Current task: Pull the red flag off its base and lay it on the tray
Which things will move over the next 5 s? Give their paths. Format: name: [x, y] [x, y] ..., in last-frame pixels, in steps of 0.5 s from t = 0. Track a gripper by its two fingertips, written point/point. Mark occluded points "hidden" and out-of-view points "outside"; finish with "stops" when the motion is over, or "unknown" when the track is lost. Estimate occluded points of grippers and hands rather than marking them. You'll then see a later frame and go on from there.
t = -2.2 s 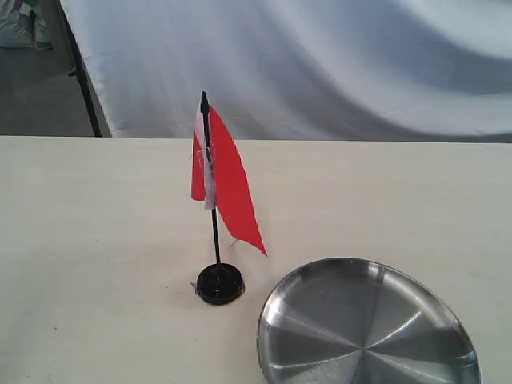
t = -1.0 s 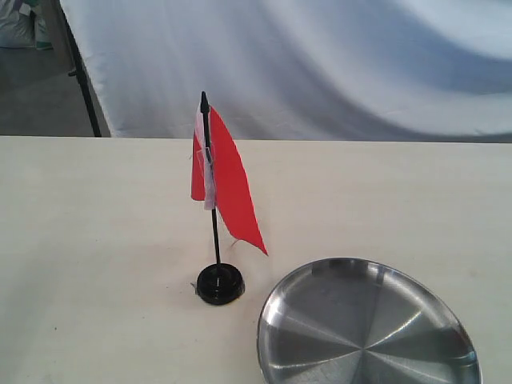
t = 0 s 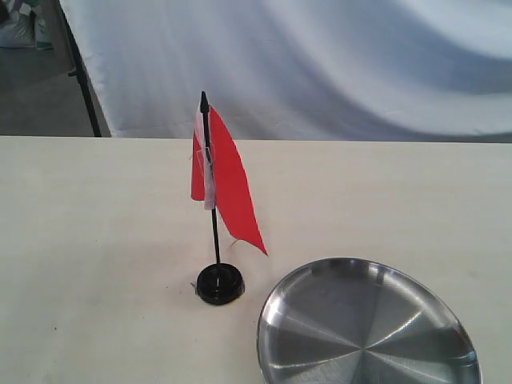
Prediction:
red flag on black pole: [225, 180] [225, 180] [225, 180] [225, 181] [225, 187] [226, 192] [218, 119] [270, 166] [324, 243] [350, 300] [369, 326]
robot's left gripper: outside [67, 61]/[67, 61] [142, 116]/[150, 119] [139, 116]/[172, 133] [153, 110]/[184, 125] [165, 119]/[170, 121] [160, 52]/[165, 55] outside [279, 135]/[283, 132] [314, 203]/[316, 200] [310, 223]/[312, 219]

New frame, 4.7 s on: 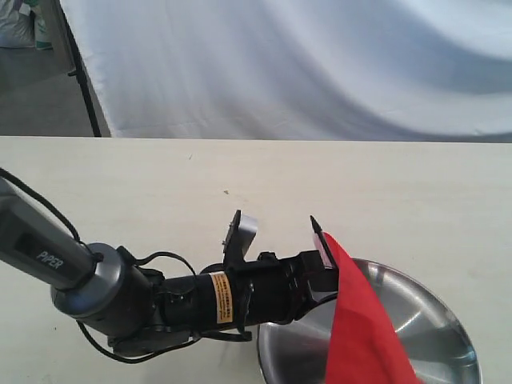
red flag on black pole: [362, 326] [374, 325] [387, 326] [398, 328] stops
robot's left gripper: [307, 219]/[310, 216] [309, 225]/[316, 215] [322, 241]/[344, 212] [384, 161]/[384, 161] [230, 16]/[230, 16] [11, 223]/[11, 223] [13, 252]/[13, 252] [13, 277]/[13, 277] [26, 319]/[26, 319] outside outside

